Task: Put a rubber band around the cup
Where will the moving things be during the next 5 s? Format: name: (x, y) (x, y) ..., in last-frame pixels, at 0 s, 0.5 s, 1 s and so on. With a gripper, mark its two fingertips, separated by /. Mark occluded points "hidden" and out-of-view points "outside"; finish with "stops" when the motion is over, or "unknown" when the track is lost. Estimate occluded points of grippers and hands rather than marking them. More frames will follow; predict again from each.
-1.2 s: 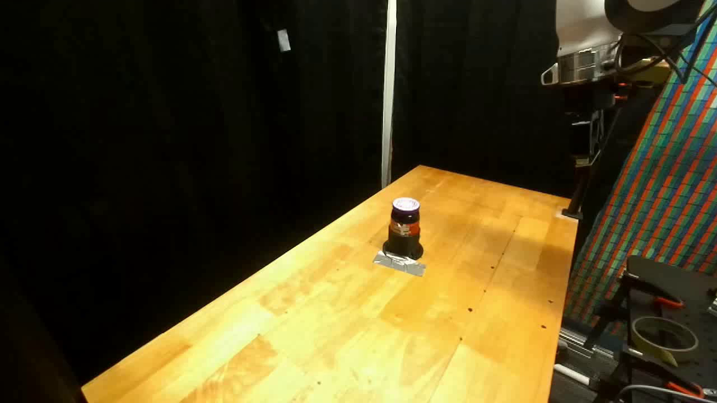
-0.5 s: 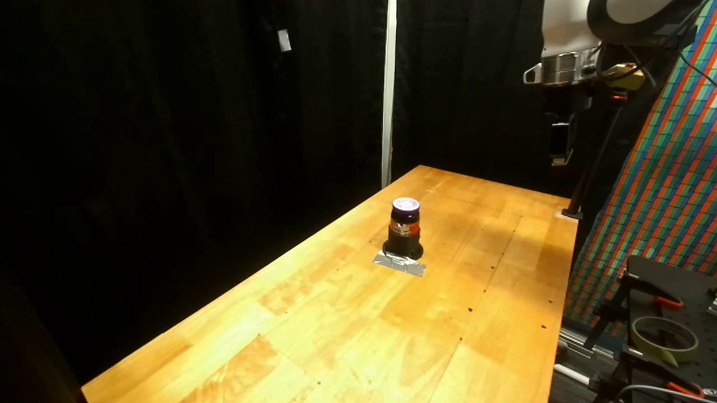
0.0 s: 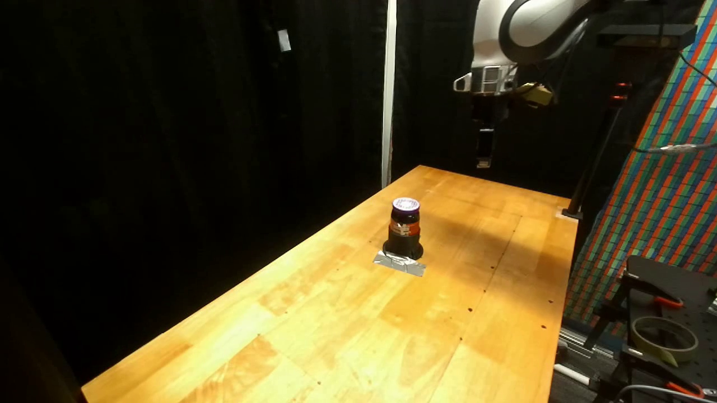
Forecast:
thin rubber band: (483, 167) (435, 196) (412, 207) (392, 217) (393, 218) (401, 219) (410, 220) stops
gripper: (487, 163)/(486, 175) (436, 185)/(434, 194) (411, 190)/(408, 200) (398, 201)/(392, 212) (402, 208)/(394, 221) (418, 207)/(410, 225) (433, 208)/(428, 227) (429, 213)/(426, 226) (441, 214)/(440, 217) (436, 213)/(435, 216) (430, 225)/(428, 229)

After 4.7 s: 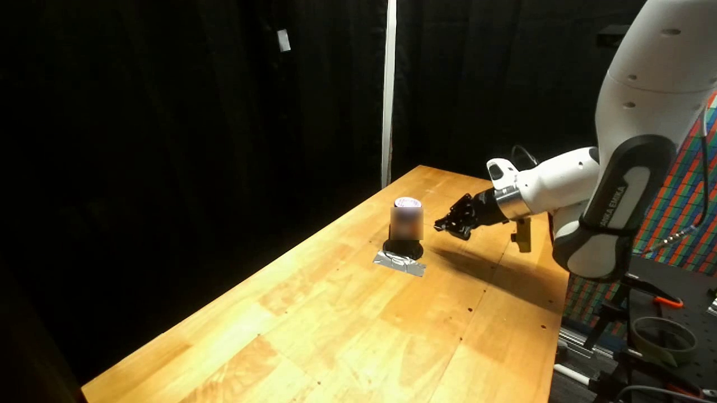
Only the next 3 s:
thin rubber band: (414, 221) (410, 214) (405, 208) (407, 204) (407, 208) stops
gripper: (436, 226)/(435, 230) (417, 214)/(416, 218) (417, 207)/(414, 211) (413, 192)/(412, 193) (429, 189)/(425, 195) (463, 165)/(452, 189) (493, 145)/(481, 173)

